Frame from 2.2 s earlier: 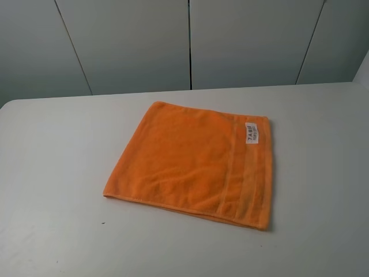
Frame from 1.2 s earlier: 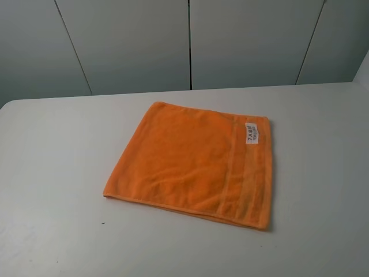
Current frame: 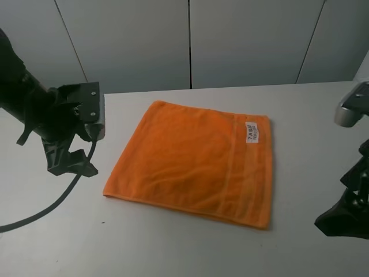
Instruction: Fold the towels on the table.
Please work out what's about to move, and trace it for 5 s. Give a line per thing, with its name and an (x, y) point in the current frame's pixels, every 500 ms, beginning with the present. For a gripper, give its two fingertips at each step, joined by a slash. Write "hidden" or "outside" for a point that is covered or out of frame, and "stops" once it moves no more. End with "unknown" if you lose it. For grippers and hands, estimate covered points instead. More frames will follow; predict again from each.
left gripper: (55, 174)/(93, 174) (53, 186)/(93, 185) (57, 205)/(94, 204) (60, 203)/(97, 203) (72, 207)/(108, 205) (73, 210)/(108, 208) (74, 214)/(108, 214) (79, 213)/(112, 211) (79, 215)/(112, 213) (81, 215)/(106, 213) (86, 213)/(91, 211)
right gripper: (319, 229)/(342, 181) (284, 241)/(260, 234) (259, 261)/(244, 253) (258, 264)/(246, 254) (257, 263)/(243, 253) (256, 263)/(243, 253) (255, 263)/(243, 253) (255, 263)/(243, 253) (255, 263)/(243, 253) (256, 262)/(245, 254) (256, 259)/(253, 254)

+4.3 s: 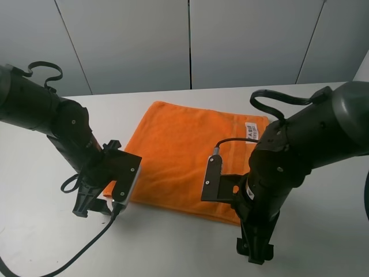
orange towel: (197, 164) (195, 166) (194, 163) (190, 153) (188, 142) (190, 135) (193, 130) (197, 125) (195, 122) (196, 124) (197, 125)
left gripper: (80, 215)/(112, 214) (84, 214)/(97, 212) (81, 210)/(85, 208) (72, 199)/(76, 197) (78, 177)/(81, 175) (93, 158)/(97, 155) (109, 144)/(112, 142) (123, 131)/(126, 129) (125, 127)/(128, 125) (130, 129)/(133, 127) (133, 131)/(137, 128)
right gripper: (255, 263)/(243, 253) (256, 260)/(250, 254) (264, 250)/(262, 246) (273, 222)/(270, 218) (272, 175)/(270, 172) (269, 149)/(267, 146) (268, 141)/(265, 139) (266, 134)/(263, 131) (264, 137)/(261, 134) (264, 141)/(262, 138) (265, 143)/(261, 139)

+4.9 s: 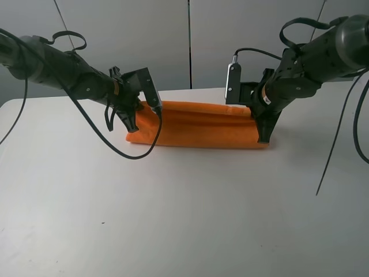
left gripper: (133, 132)/(135, 129) (132, 130)/(140, 123) (132, 128)/(144, 116) (130, 115)/(142, 106) (121, 107)/(132, 107) (115, 120)/(142, 123) (118, 128)/(143, 131) stops
right gripper: (264, 143)/(261, 140) (268, 143)/(261, 136) (272, 143)/(262, 133) (268, 136)/(259, 130) (269, 124)/(263, 122) (248, 119)/(285, 112) (244, 118)/(277, 125) (241, 124)/(273, 134) (243, 125)/(274, 135) (246, 119)/(275, 132) (235, 115)/(265, 129)

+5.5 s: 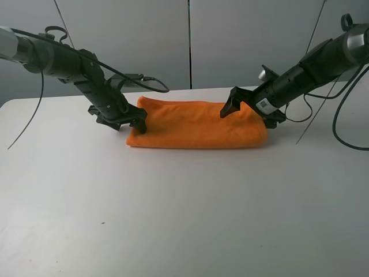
orange towel: (197, 125) (194, 125) (192, 126) (191, 125) (190, 123) (187, 121) (177, 120) (170, 119) (164, 121) (163, 122) (161, 124)
right gripper: (221, 117)/(254, 128) (236, 125)/(239, 125) (233, 126)/(236, 125) (230, 123)/(234, 123) (228, 117)/(232, 117) (222, 110)/(226, 110) (202, 101)/(206, 101) (186, 93)/(190, 95) (167, 99)/(170, 100) (164, 98)/(167, 100) (158, 104)/(162, 106)

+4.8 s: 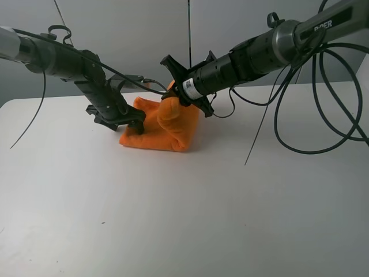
orange towel: (163, 122) (159, 126) stops
left gripper: (115, 130)/(141, 134) (115, 130)/(141, 134) (115, 130)/(141, 134) (115, 130)/(141, 134) (111, 128)/(138, 132) (106, 115)/(133, 120) (101, 99)/(129, 104) (79, 46)/(111, 49) (72, 9)/(107, 10) (72, 6)/(107, 6) outside
right gripper: (161, 98)/(165, 100) (155, 111)/(159, 113) (155, 111)/(158, 113) (155, 111)/(158, 113) (154, 111)/(158, 113) (154, 111)/(157, 113) (153, 111)/(157, 113) (153, 111)/(156, 113) (138, 102)/(159, 123) (107, 105)/(137, 131) (123, 88)/(159, 107)

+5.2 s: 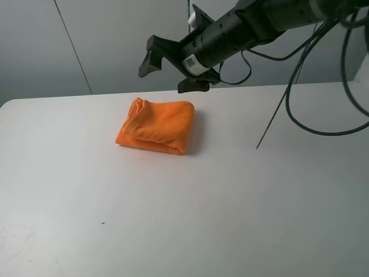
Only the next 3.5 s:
right gripper: (140, 76)/(179, 91) (292, 62)/(340, 65) outside outside outside outside outside outside

